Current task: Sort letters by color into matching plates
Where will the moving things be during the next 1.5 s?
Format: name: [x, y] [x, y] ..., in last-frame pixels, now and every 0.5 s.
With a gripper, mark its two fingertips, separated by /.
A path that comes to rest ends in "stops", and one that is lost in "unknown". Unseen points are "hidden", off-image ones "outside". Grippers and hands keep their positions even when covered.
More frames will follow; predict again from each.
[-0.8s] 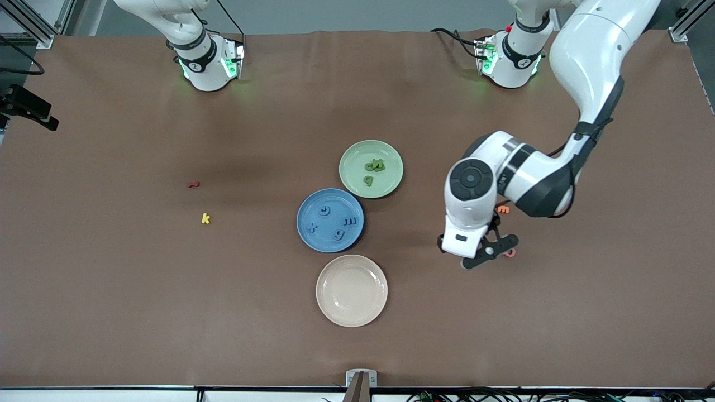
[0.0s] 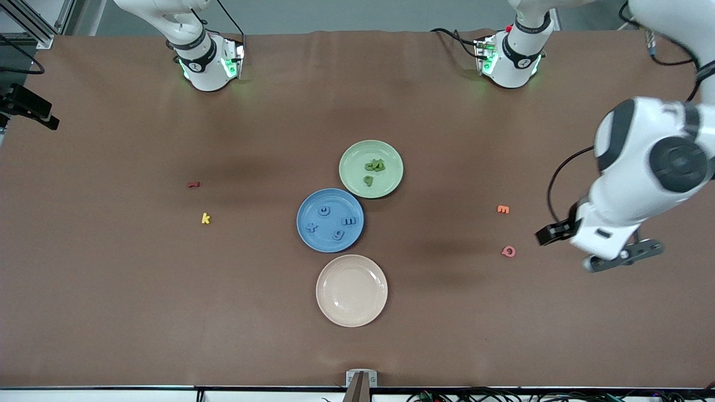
robot's left gripper: [543, 242]/[581, 231] [583, 192]/[623, 181] [590, 144]/[634, 138] [573, 131]/[618, 127]

